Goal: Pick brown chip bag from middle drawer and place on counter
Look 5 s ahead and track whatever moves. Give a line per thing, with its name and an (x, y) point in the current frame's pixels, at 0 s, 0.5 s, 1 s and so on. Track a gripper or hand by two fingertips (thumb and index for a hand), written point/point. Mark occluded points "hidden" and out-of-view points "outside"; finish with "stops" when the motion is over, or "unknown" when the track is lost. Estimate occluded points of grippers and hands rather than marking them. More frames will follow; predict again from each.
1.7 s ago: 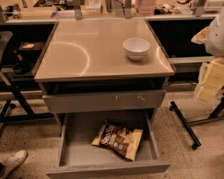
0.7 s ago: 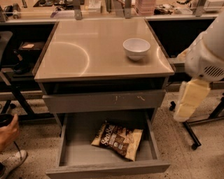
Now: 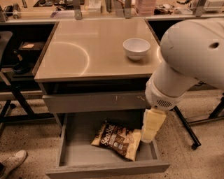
robot gripper with yellow fingers: (146, 141)/(148, 84) (140, 147)/(143, 95) (126, 158)/(129, 112) (117, 157)/(120, 114) (114, 156)/(118, 116) (113, 154)/(119, 118) (112, 152)/(118, 119) (111, 156)/(117, 123) (109, 156)/(116, 124) (109, 155)/(116, 125) (110, 152)/(116, 129)
human hand: outside (16, 109)/(7, 113) (21, 104)/(13, 109) (18, 112)/(7, 118) (24, 113)/(12, 119) (31, 112)/(20, 117) outside (6, 106)/(1, 111) (12, 103)/(2, 110) (8, 109)/(1, 114) outside

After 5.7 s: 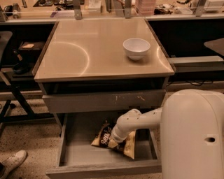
brown chip bag: (116, 139) (116, 140) (118, 147) (113, 140) (107, 133) (108, 131) (106, 120) (103, 96) (99, 70) (93, 45) (83, 34)
robot gripper with yellow fingers: (112, 147)/(115, 136) (112, 146)/(115, 139) (114, 148)/(116, 143) (108, 141)/(110, 136) (103, 135)/(105, 129) (103, 132)/(105, 127) (101, 122)/(103, 116) (97, 97)/(99, 92) (92, 71)/(95, 65) (87, 46)/(89, 41) (77, 35)/(79, 30)

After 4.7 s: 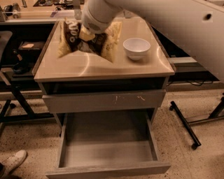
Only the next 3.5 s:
brown chip bag: (90, 39) (80, 34) (74, 40) (71, 46) (71, 47) (71, 47) (69, 48) (66, 49)
robot gripper with yellow fingers: (84, 40)/(86, 34) (74, 35)/(76, 30) (69, 41)/(72, 36) (67, 47)/(69, 41) (67, 47)/(69, 42) (66, 48)/(70, 41) (63, 52)/(71, 36) (63, 57)/(71, 29)

